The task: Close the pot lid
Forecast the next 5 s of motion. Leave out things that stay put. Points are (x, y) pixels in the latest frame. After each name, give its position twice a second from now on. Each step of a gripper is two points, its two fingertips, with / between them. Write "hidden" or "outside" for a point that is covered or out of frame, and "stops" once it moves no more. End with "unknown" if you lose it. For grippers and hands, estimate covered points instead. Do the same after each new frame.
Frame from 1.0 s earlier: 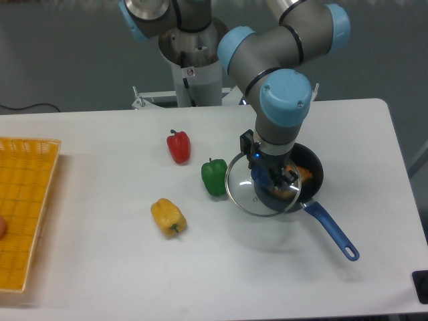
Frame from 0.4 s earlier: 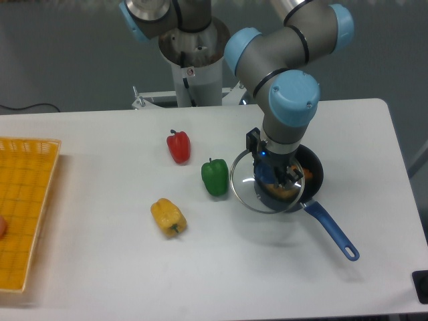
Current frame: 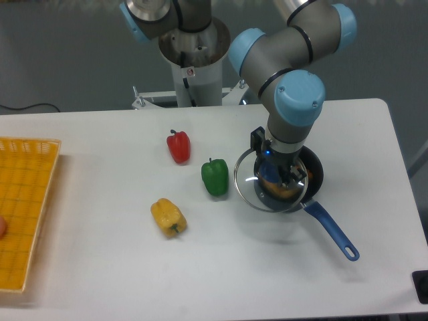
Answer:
glass lid with blue knob: (271, 179) (277, 177) (284, 174) (290, 171) stops
gripper: (278, 181)/(263, 165) (282, 181)/(268, 165) (289, 179)/(276, 162) (298, 172)/(285, 156) stops

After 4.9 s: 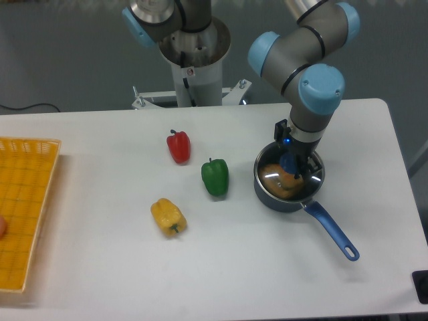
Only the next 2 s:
gripper: (297, 174)/(283, 156) (296, 175)/(283, 156) (297, 175)/(282, 155) (299, 178)/(280, 151) (304, 173)/(283, 145)

